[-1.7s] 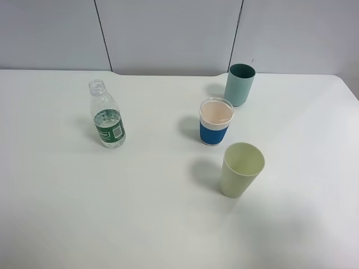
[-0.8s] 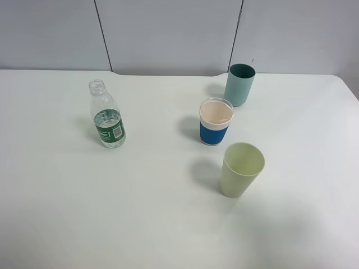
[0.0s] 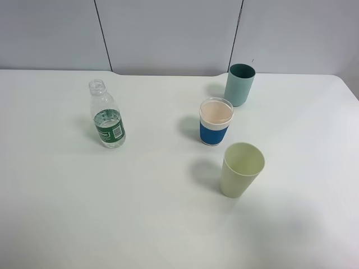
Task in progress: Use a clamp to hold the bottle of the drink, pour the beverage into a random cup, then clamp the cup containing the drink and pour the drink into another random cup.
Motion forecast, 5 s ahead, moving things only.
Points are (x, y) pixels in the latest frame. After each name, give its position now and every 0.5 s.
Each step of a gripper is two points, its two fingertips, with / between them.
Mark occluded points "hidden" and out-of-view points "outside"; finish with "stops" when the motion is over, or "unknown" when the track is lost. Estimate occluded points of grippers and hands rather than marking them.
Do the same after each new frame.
left gripper: outside outside outside outside outside (28, 164)/(0, 147) (54, 175)/(8, 150) (72, 169)/(25, 147) (87, 158)/(43, 141) (105, 146)/(64, 131) (119, 139)/(81, 123)

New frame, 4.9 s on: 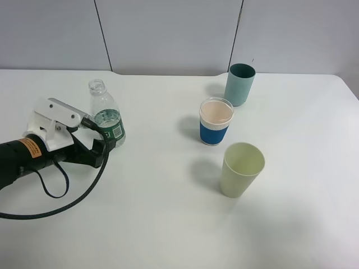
clear plastic bottle with green label: (107, 115) (107, 115) (107, 115) (107, 115) (97, 109) (103, 97) (116, 88) (134, 83) (163, 89) (172, 91) (174, 87)
left gripper: (116, 141)/(78, 124) (130, 134)/(91, 117) (138, 128)/(101, 112) (128, 124)/(99, 114) (114, 114)/(87, 110) (118, 106)/(92, 98) (128, 101)/(104, 87) (141, 99)/(122, 80) (164, 105)/(152, 80) (169, 106)/(161, 80) (171, 103)/(164, 76)

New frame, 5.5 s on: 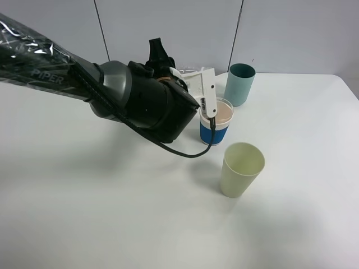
clear plastic bottle with green label: (178, 81) (181, 75) (180, 79) (183, 79) (185, 74) (182, 69) (182, 68) (182, 65) (183, 62) (185, 59) (188, 57)
left gripper: (171, 96)/(169, 68) (172, 88)/(174, 61) (170, 90)/(176, 63) (172, 89)/(179, 62) (173, 83)/(182, 57) (170, 79)/(180, 54) (169, 76)/(180, 51) (169, 73)/(182, 49) (170, 69)/(184, 46) (171, 65)/(187, 44) (174, 62)/(191, 41)

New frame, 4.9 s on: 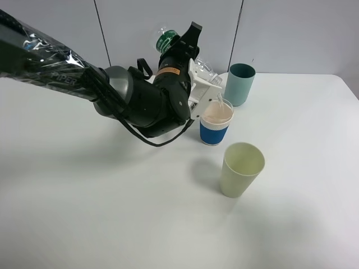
clear plastic bottle with green label: (187, 58) (192, 55) (197, 53) (206, 50) (202, 51) (161, 50) (112, 47) (74, 57) (68, 74) (83, 98) (90, 113)
left gripper: (173, 63)/(190, 42) (177, 59)/(196, 40) (182, 55)/(202, 37) (191, 50)/(214, 35) (187, 53)/(207, 36) (155, 59)/(158, 40) (118, 64)/(102, 45) (91, 69)/(65, 56) (89, 83)/(63, 74) (103, 107)/(78, 97) (108, 119)/(83, 110)

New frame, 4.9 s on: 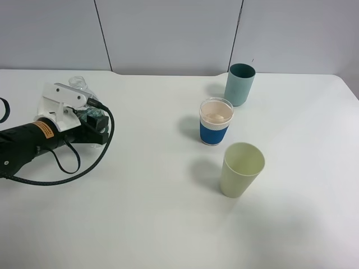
left gripper: (108, 119)/(83, 110) (110, 120)/(84, 111) (116, 122)/(82, 110) (114, 123)/(75, 110) (92, 114)/(47, 102) (54, 76)/(12, 65) outside outside outside outside outside

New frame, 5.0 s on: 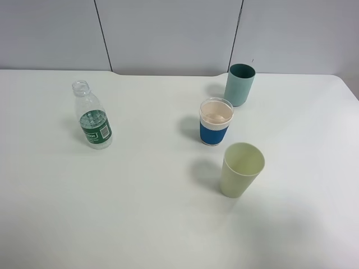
right gripper: outside outside outside outside outside outside outside outside (330, 92)/(331, 86) (313, 100)/(313, 93) (291, 112)/(289, 106)

